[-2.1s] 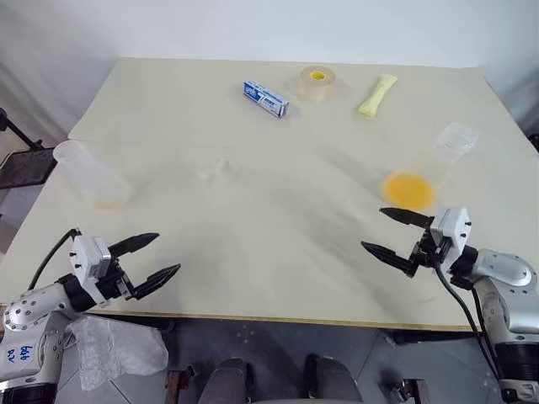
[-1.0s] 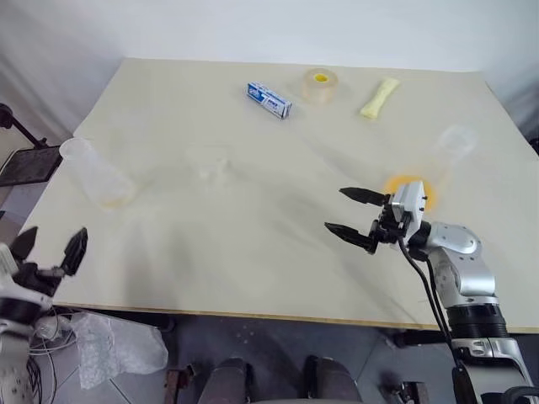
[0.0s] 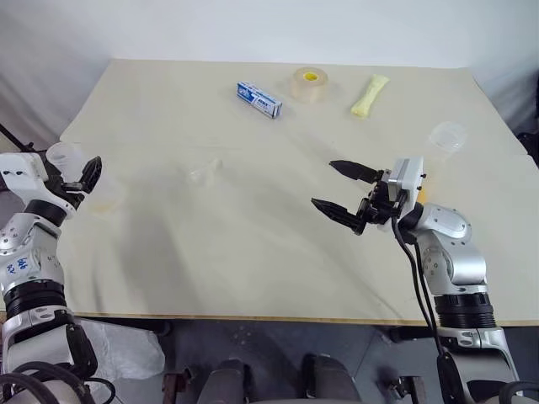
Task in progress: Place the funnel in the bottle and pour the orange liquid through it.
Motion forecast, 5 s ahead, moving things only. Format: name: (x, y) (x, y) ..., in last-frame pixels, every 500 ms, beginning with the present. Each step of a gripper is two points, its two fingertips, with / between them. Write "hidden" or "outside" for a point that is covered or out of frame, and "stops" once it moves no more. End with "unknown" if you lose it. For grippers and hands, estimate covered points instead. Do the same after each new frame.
translucent conical flask: (88, 178) (120, 164) (252, 154) (273, 175) (281, 191) stops
clear plastic funnel: (210, 172) (210, 172) (210, 172) (210, 172) (210, 172) (210, 172) (210, 172) (210, 172) (220, 174) (220, 172) (220, 167)
left gripper: (56, 158)/(99, 157) (99, 128)/(129, 136) (246, 120)/(264, 138) (279, 143)/(294, 168) (273, 160)/(290, 190) (171, 167)/(197, 192) (138, 198)/(169, 217) (197, 177)/(223, 196) (207, 168)/(234, 186) (211, 166)/(237, 185) (217, 167)/(243, 187)
right gripper: (329, 162)/(311, 199) (333, 162)/(314, 198) (358, 189)/(344, 226) (374, 191)/(354, 228) (382, 190)/(359, 226) (380, 186)/(360, 224) (376, 183)/(356, 221) (378, 188)/(359, 223) stops

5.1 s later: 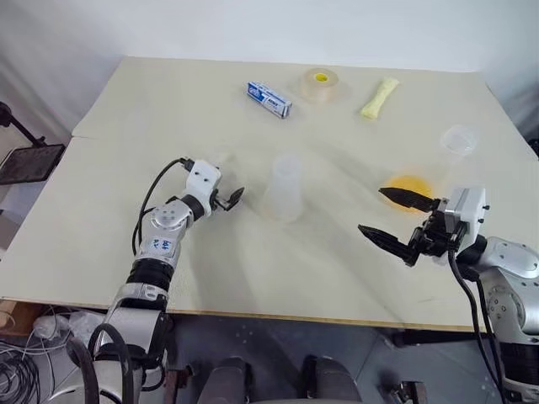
clear plastic funnel: (220, 167) (213, 162) (211, 162) (213, 158) (218, 146) (239, 144) (260, 143) (280, 146) (282, 153) (284, 157) (284, 157)
left gripper: (218, 167)/(244, 187) (196, 162)/(224, 179) (198, 160)/(223, 174) (209, 155)/(222, 163) (210, 138)/(212, 141) (229, 138)/(231, 142) (248, 138)/(250, 143) (266, 141)/(266, 146) (259, 111)/(259, 147) (232, 99)/(241, 148) (220, 134)/(233, 175)
right gripper: (378, 189)/(358, 226) (378, 190)/(357, 226) (378, 187)/(356, 223) (378, 186)/(356, 221) (379, 186)/(356, 221) (379, 189)/(355, 223) (378, 192)/(354, 225) (379, 194)/(353, 226) (387, 195)/(359, 225) (411, 197)/(378, 220) (442, 174)/(404, 186)

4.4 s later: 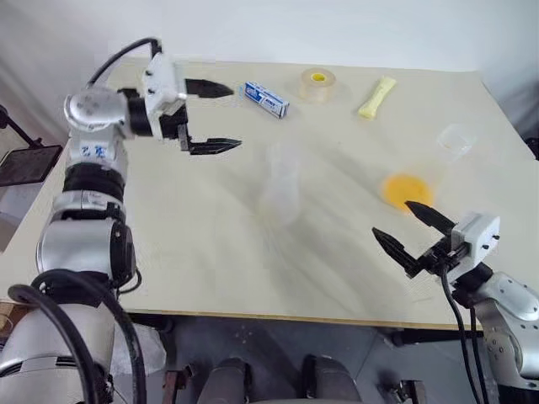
translucent conical flask: (281, 191) (281, 191) (281, 191) (276, 192) (275, 193) (274, 193) (268, 193) (266, 193) stops
clear plastic funnel: (284, 157) (284, 157) (284, 157) (280, 158) (280, 158) (278, 158) (272, 158) (269, 159) stops
large clear plastic bottle: (427, 168) (427, 168) (427, 168) (423, 168) (407, 157) (356, 123) (348, 102) (335, 95) (322, 89) (317, 83) (320, 78)
left gripper: (235, 93)/(243, 142) (222, 127)/(235, 170) (210, 162)/(227, 197) (211, 159)/(228, 196) (212, 160)/(227, 197) (216, 162)/(226, 199) (227, 162)/(233, 200) stops
right gripper: (405, 202)/(372, 227) (436, 178)/(399, 193) (467, 155)/(425, 159) (460, 146)/(420, 144) (438, 130)/(399, 133) (361, 97)/(330, 113) (315, 123)/(317, 89) (297, 124)/(299, 92) (278, 126)/(280, 95) (273, 125)/(273, 96) (277, 123)/(275, 94)

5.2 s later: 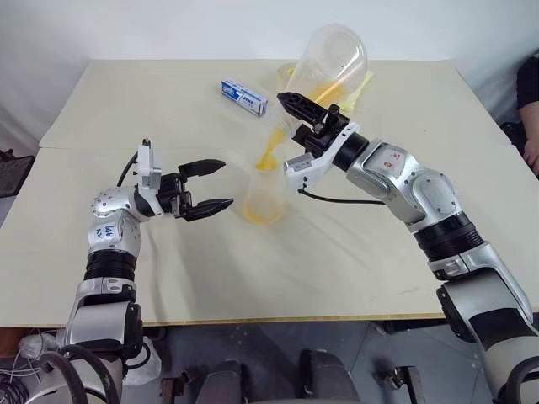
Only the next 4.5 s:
large clear plastic bottle: (321, 78) (319, 76) (316, 74) (315, 70) (314, 66) (310, 65) (328, 72) (368, 104) (399, 141) (401, 145)
left gripper: (226, 163)/(234, 199) (226, 163)/(234, 199) (225, 162)/(234, 199) (225, 162)/(233, 199) (225, 162)/(233, 199) (225, 162)/(233, 199) (224, 159)/(233, 196) (220, 155)/(232, 190) (212, 155)/(228, 183) (207, 163)/(223, 190)
right gripper: (278, 124)/(277, 95) (277, 123)/(275, 94) (275, 123)/(272, 96) (275, 123)/(269, 97) (274, 122)/(268, 97) (272, 121)/(266, 98) (290, 108)/(296, 76) (353, 100)/(350, 79) (423, 101)/(388, 108) (439, 56)/(397, 66)

